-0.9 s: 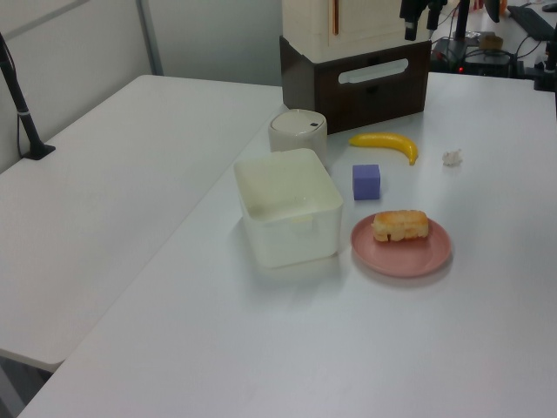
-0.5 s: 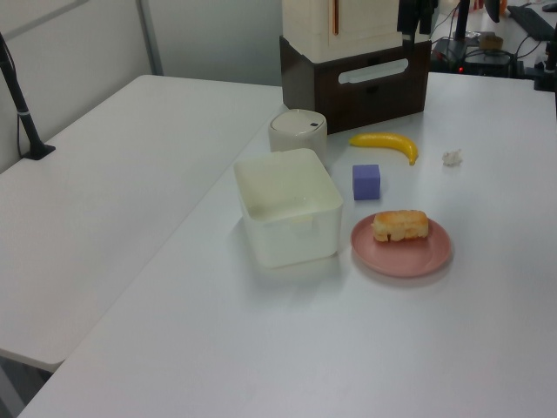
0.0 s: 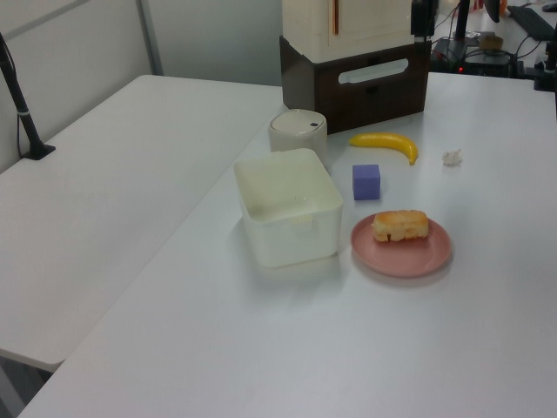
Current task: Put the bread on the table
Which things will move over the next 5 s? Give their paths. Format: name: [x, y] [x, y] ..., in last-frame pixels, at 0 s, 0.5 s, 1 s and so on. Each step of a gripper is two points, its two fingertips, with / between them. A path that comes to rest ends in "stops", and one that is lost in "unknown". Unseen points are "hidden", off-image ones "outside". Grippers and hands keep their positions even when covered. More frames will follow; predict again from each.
golden bread roll: [400, 226] [400, 226] [400, 226] [400, 226] [400, 226] [400, 226] [400, 226] [400, 226] [399, 225] [398, 222] [396, 213]
gripper: [429, 36]/[420, 53] [430, 37]/[419, 54] [430, 37]/[418, 54] [426, 36]/[413, 53] [414, 38]/[399, 55] [411, 102]/[406, 128] [409, 149]/[409, 178] [416, 185]/[420, 217] [412, 196]/[417, 228] [416, 212]/[419, 231] [410, 213]/[411, 217]

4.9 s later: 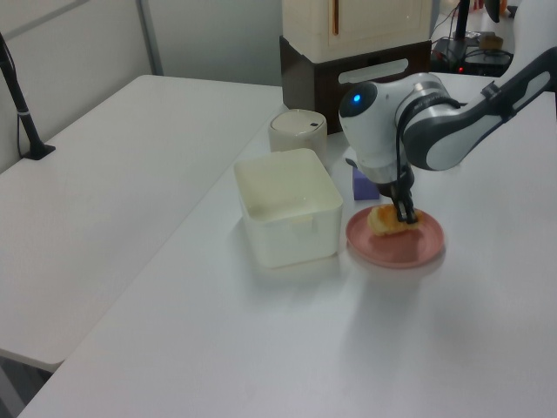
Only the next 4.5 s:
golden bread roll: [395, 220] [399, 175] [414, 166] [428, 170] stops
gripper: [413, 217]/[414, 221] [413, 170]/[413, 173] [431, 165]/[431, 167] [446, 166]/[446, 169] [447, 153]/[446, 175] [421, 92]/[408, 113] [410, 27]/[391, 36] [421, 28]/[407, 38] [428, 29]/[415, 39] [416, 39]/[402, 49]

